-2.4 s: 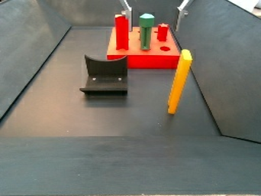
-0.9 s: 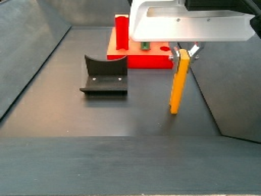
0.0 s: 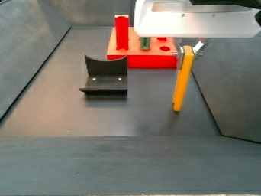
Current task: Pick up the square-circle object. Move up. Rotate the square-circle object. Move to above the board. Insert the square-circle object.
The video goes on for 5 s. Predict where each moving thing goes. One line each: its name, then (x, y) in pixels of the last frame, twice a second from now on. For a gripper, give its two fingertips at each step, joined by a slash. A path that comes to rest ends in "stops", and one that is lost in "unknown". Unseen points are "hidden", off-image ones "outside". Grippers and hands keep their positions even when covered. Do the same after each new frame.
yellow two-pronged square-circle peg: (183, 78) (184, 70) (183, 47) (175, 29) (169, 25) (167, 40) (165, 55) (165, 57) stops
gripper: (175, 67)/(193, 67) (176, 57)/(195, 57) (173, 31)/(192, 31) outside (163, 2)/(180, 2) (160, 29)/(175, 28) (157, 47)/(172, 46) (149, 37)/(182, 38) (152, 18)/(188, 20) (153, 18)/(188, 23) (156, 16)/(186, 26)

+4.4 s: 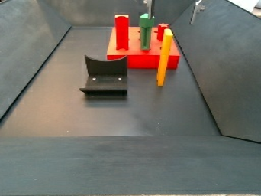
yellow two-pronged square-circle peg: (165, 57) (165, 57) (165, 57) (165, 57) (164, 57) (163, 56) (162, 56) (160, 36) (158, 16) (157, 4) (154, 1)
gripper: (152, 18)/(188, 23) (155, 17)/(187, 25) (159, 15)/(183, 27) (164, 15)/(178, 28) (167, 18)/(174, 31) (164, 38)/(170, 53) (162, 41)/(164, 47) (161, 15)/(164, 21) outside outside outside

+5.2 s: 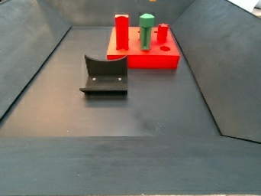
yellow two-pronged square-circle peg: (153, 0) hidden hidden hidden hidden (155, 3) (158, 5) (159, 7) (160, 9) stops
gripper: outside outside outside outside outside outside outside (153, 1)/(163, 1) (156, 1)/(166, 1) stops

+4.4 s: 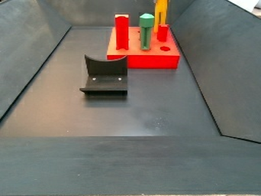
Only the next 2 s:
yellow two-pronged square-circle peg: (161, 11) (161, 11) (161, 11) (161, 13) (162, 17)
gripper: (156, 1)/(166, 1) (156, 1)/(166, 1) (156, 1)/(166, 1) (156, 3)/(167, 3) (156, 13)/(165, 12)

